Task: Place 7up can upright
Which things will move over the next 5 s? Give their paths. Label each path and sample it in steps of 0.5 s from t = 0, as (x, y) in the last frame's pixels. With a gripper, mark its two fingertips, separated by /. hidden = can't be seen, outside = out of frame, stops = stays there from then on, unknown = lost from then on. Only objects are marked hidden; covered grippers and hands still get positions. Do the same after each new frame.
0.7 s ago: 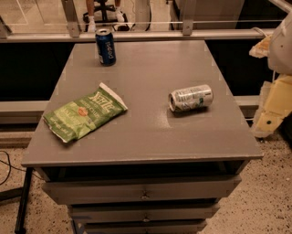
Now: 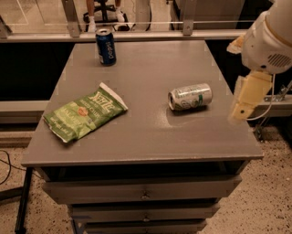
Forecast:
silver and green 7up can: (190, 97) (190, 97) (190, 98) (190, 98) (190, 99) (191, 87) (192, 71) (195, 59) (199, 65) (200, 74) (199, 78)
robot gripper: (234, 121)/(229, 49) (212, 119)/(208, 56) (191, 117)/(187, 62) (186, 117)/(182, 75) (181, 116)/(178, 89) (179, 99)/(179, 78) (180, 79)/(181, 60) (183, 64)/(185, 48) (188, 65)/(192, 51) (192, 71)/(197, 59) (191, 77)/(197, 64)

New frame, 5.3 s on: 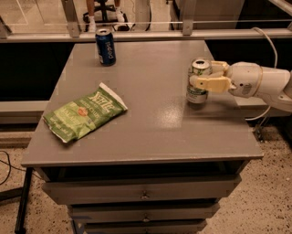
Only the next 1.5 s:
silver and green 7up can: (199, 81) (197, 82) (195, 84) (194, 85)
robot gripper: (191, 81)/(197, 67) (195, 89)/(202, 66) (200, 97)/(206, 66) (203, 102)/(209, 66)

